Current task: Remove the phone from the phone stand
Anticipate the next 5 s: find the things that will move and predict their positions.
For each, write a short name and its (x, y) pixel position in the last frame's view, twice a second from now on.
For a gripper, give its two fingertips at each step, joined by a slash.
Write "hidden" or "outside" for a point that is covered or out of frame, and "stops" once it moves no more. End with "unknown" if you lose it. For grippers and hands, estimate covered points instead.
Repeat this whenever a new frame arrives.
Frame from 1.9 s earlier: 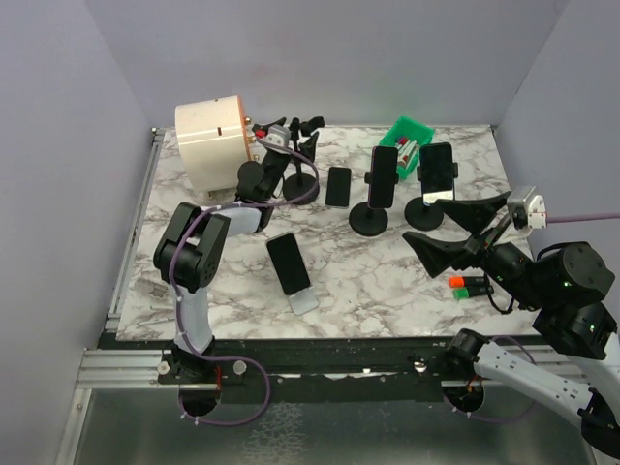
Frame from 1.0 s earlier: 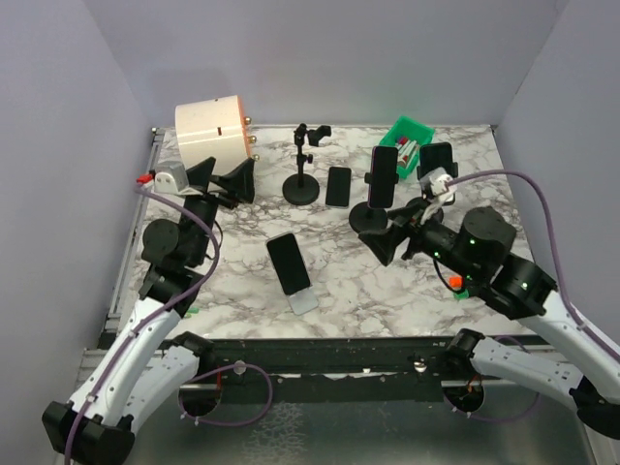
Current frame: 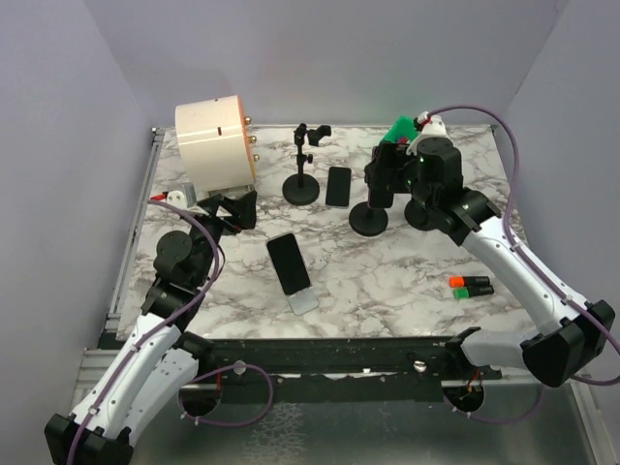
black phone with purple edge: (383, 177) (383, 177) (383, 177) (382, 177) (391, 186) (377, 223) (372, 239) (370, 239) (371, 236) stops
black round-base phone stand: (372, 205) (372, 205) (372, 205) (372, 205) (379, 213) (365, 249) (357, 263) (359, 261) (363, 257) stops
robot's left gripper: (220, 192)/(253, 190) (221, 194)/(254, 194) (223, 194)/(256, 195) (223, 194)/(256, 195) (225, 195)/(257, 195) (231, 196)/(264, 197) (236, 197)/(268, 199) (267, 200)/(293, 215) (274, 201)/(297, 219) stops
robot's right gripper: (368, 167)/(404, 168) (367, 160)/(400, 162) (367, 159)/(399, 161) (365, 162)/(390, 163) (372, 169)/(397, 168) (357, 209)/(380, 199) (353, 226)/(375, 218) (353, 229)/(377, 219) (351, 225)/(376, 212) (350, 224)/(377, 210) (347, 220)/(382, 204)

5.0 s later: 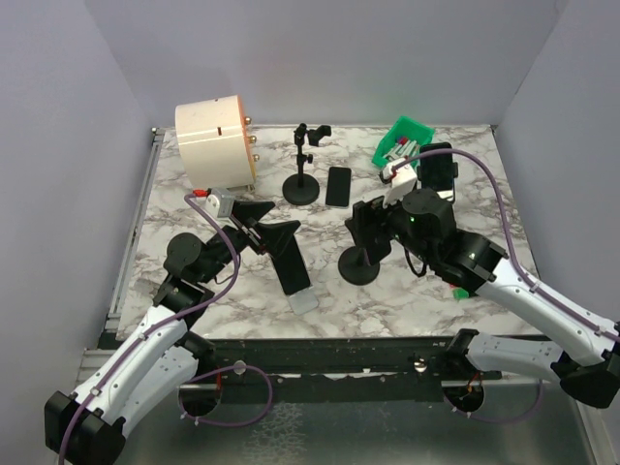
robot's left gripper: (274, 202)/(298, 219) (274, 202)/(298, 219) (277, 203)/(300, 221) (279, 204)/(302, 223) (279, 205)/(302, 223) (278, 204)/(301, 224) (285, 207)/(306, 223) (328, 214)/(345, 231) (344, 227)/(357, 241) (352, 233)/(362, 243) (359, 233)/(366, 240)
robot's right gripper: (347, 220)/(382, 204) (362, 224)/(396, 202) (363, 225)/(392, 204) (357, 224)/(385, 205) (353, 223)/(381, 206) (353, 222)/(377, 208) (358, 221)/(382, 210) stops

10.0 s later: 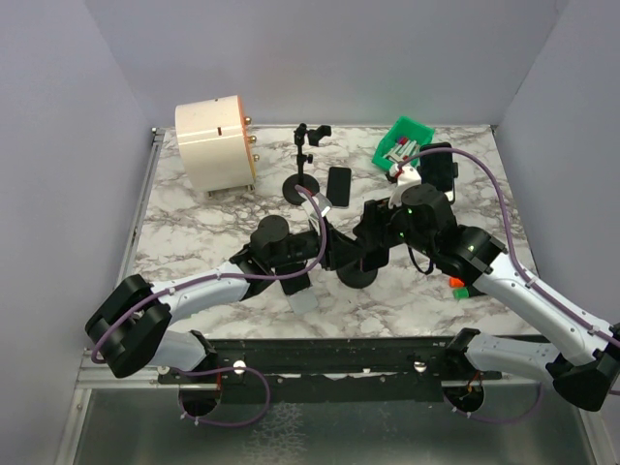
black phone with purple edge: (375, 235) (375, 235) (374, 236) (373, 238) (371, 242) (371, 247) (372, 244) (373, 240) (379, 235) (386, 229) (378, 215)
black round-base phone stand: (361, 259) (361, 259) (361, 259) (360, 261) (357, 264) (356, 269) (358, 271) stops
robot's left gripper: (361, 244)/(366, 251) (361, 244)/(366, 251) (361, 244)/(364, 248) (359, 247)/(360, 249) (357, 249)/(358, 250) (356, 251)/(356, 252) (354, 249)/(355, 250) (357, 252)/(359, 256) (351, 241)/(360, 261) (328, 203)/(345, 234) (349, 205)/(364, 233)
robot's right gripper: (357, 228)/(384, 220) (357, 228)/(383, 220) (356, 228)/(383, 220) (356, 230)/(382, 222) (357, 233)/(383, 225) (357, 239)/(381, 230) (357, 247)/(378, 235) (356, 235)/(375, 221) (366, 230)/(385, 214) (372, 218)/(392, 204) (363, 199)/(388, 192)

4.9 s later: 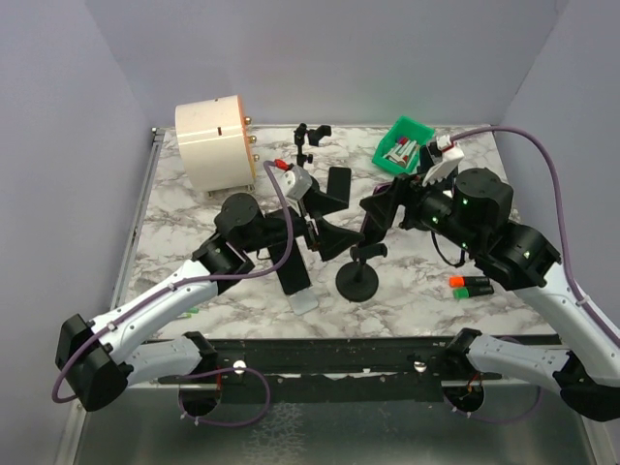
black phone with purple edge: (379, 215) (372, 213) (370, 208) (369, 208) (370, 204) (360, 203) (353, 221) (354, 229) (354, 221) (363, 185) (366, 170)
robot's left gripper: (348, 203)/(364, 232) (364, 214)/(372, 227) (368, 218)/(368, 219) (367, 218)/(367, 219) (370, 215)/(370, 216) (358, 214)/(358, 214) (349, 233)/(349, 234) (350, 241)/(350, 242) (326, 218)/(332, 257) (238, 195)/(273, 212) (237, 205)/(274, 219)
robot's right gripper: (363, 200)/(389, 193) (356, 198)/(382, 192) (357, 193)/(383, 188) (356, 195)/(382, 189) (348, 195)/(379, 187) (372, 216)/(397, 198) (372, 232)/(379, 213) (357, 240)/(357, 233) (360, 224)/(360, 222) (361, 186)/(363, 185) (372, 171)/(373, 171)

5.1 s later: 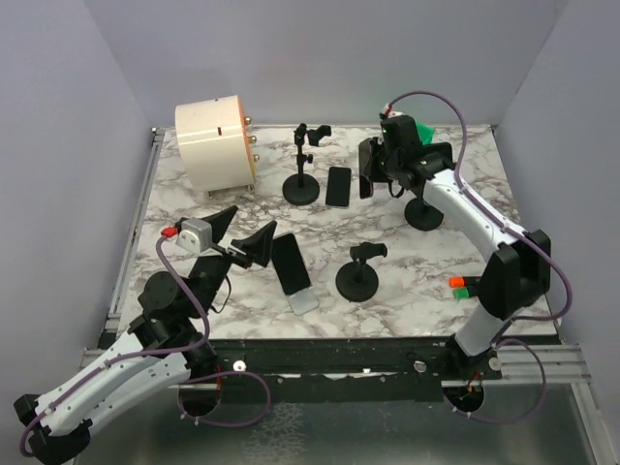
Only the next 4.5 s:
black phone with purple edge: (366, 169) (362, 171) (363, 182) (363, 184) stops
robot's left gripper: (238, 206)/(275, 220) (244, 209)/(280, 224) (249, 211)/(285, 227) (250, 212)/(286, 227) (253, 212)/(288, 229) (254, 213)/(289, 230) (255, 213)/(290, 230) (256, 213)/(291, 230) (257, 214)/(292, 231) (261, 215)/(296, 232)
robot's right gripper: (366, 172)/(367, 172) (363, 173)/(364, 174) (364, 185)/(365, 185) (364, 186)/(365, 186) (356, 182)/(360, 184) (355, 183)/(366, 187) (359, 189)/(371, 193) (361, 191)/(373, 194) (361, 160)/(373, 163) (392, 192)/(405, 187)

